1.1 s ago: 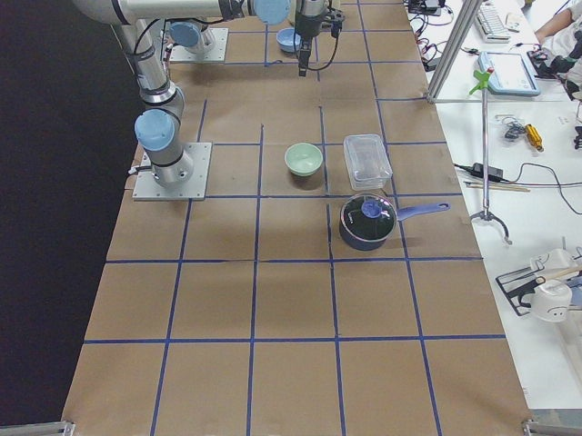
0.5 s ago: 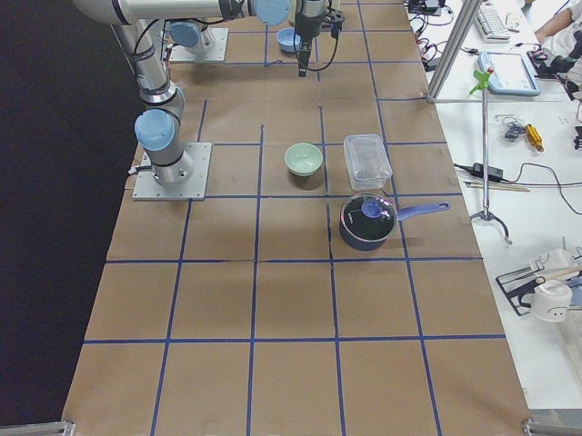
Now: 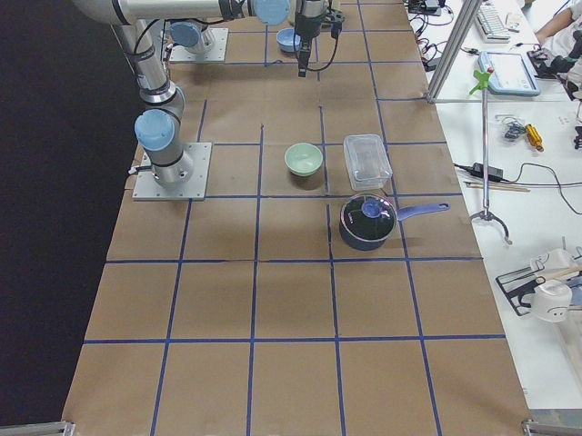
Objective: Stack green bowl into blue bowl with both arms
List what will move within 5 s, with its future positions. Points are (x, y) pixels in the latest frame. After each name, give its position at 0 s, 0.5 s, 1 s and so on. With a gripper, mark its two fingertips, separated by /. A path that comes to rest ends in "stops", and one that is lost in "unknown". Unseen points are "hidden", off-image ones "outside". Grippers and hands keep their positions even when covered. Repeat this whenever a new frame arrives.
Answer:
green bowl: (304, 159) (304, 159) (304, 159) (304, 159) (304, 159) (304, 159) (304, 159) (299, 160) (307, 137) (315, 114) (323, 95)
blue bowl: (290, 40) (290, 40) (290, 40) (290, 40) (291, 39) (301, 37) (314, 48) (319, 76) (319, 82) (318, 87) (318, 90)
robot's left gripper: outside outside (294, 10)/(293, 21) (291, 36)/(291, 46) (291, 44)/(290, 50) (299, 44)/(299, 44) (312, 52)/(311, 53) (316, 82)/(316, 82) (315, 89)/(315, 91) (317, 72)/(315, 82) (309, 29)/(307, 42)
robot's right gripper: (304, 59)/(302, 76) (306, 65)/(305, 83) (305, 94)/(302, 115) (297, 124)/(294, 145) (304, 150)/(302, 170) (305, 161)/(304, 181) (300, 165)/(299, 183) (299, 174)/(299, 177) (311, 164)/(311, 165) (316, 126)/(316, 127) (320, 111)/(320, 112)

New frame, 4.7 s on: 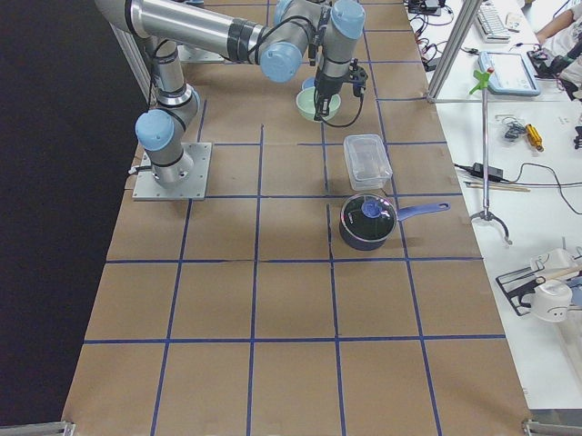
green bowl: (318, 104) (327, 87) (327, 76) (326, 66) (327, 71) (325, 77) (323, 83) (319, 87) stops
robot's left gripper: (315, 51)/(313, 64) (304, 10)/(304, 21) outside/(304, 1) outside outside outside outside outside outside outside outside
robot's right gripper: (317, 118)/(317, 119) (324, 99)/(323, 100) (321, 69)/(320, 70) (320, 72)/(320, 73) (322, 86)/(321, 86) (319, 90)/(319, 91) (319, 88)/(318, 91) (324, 77)/(319, 90) (323, 52)/(316, 69) (311, 52)/(307, 69) (307, 55)/(303, 71)

